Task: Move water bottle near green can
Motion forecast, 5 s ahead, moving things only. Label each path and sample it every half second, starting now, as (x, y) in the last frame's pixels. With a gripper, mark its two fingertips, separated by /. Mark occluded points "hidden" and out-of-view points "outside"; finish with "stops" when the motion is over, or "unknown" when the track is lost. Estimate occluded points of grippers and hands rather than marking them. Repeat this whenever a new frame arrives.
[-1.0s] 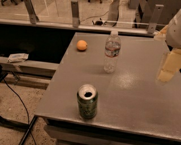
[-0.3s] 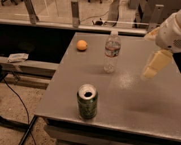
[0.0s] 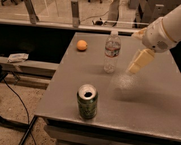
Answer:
clear plastic water bottle: (112, 53) (112, 53) (112, 53) (111, 52) (115, 53) (121, 54) (123, 55) (125, 77) (124, 92) (118, 96) (116, 97)
robot gripper: (128, 73)/(132, 35) (112, 65)/(120, 34) (103, 56)/(111, 36) (103, 53)/(110, 37) (106, 53)/(113, 38) (111, 54)/(120, 39) (113, 55)/(122, 39) (115, 76)/(124, 60) (115, 91)/(123, 75) (108, 97)/(116, 79) (105, 98)/(113, 81)

